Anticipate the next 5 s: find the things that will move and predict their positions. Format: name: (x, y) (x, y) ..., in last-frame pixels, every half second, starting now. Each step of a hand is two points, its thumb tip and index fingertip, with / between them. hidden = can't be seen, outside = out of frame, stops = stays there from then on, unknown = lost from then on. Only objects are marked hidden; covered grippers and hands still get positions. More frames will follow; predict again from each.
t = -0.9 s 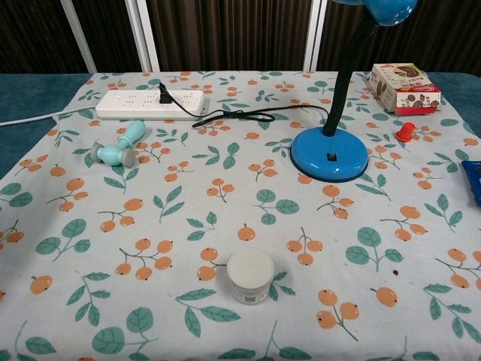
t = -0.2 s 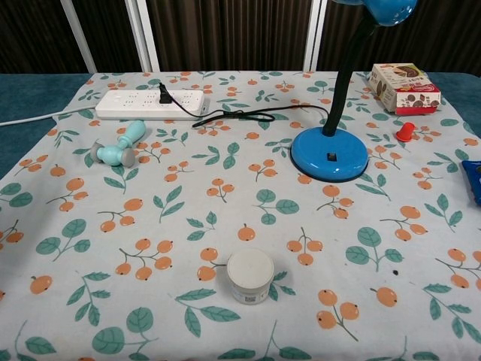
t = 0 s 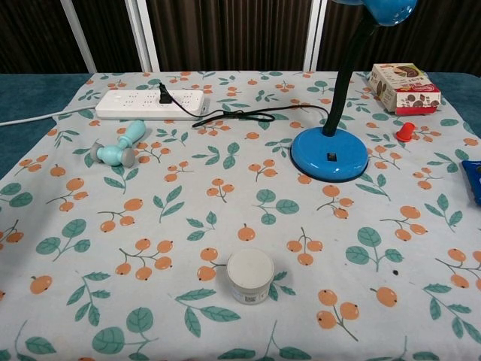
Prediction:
five-fingered robot hand: outside outside (479, 170)/(444, 120) (394, 182)/(356, 136) (360, 190)/(326, 149) (365, 190)/(333, 151) (367, 193)/(334, 156) (364, 193)/(331, 157) (365, 196)/(331, 156) (368, 186)/(336, 147) (437, 173)/(400, 108)

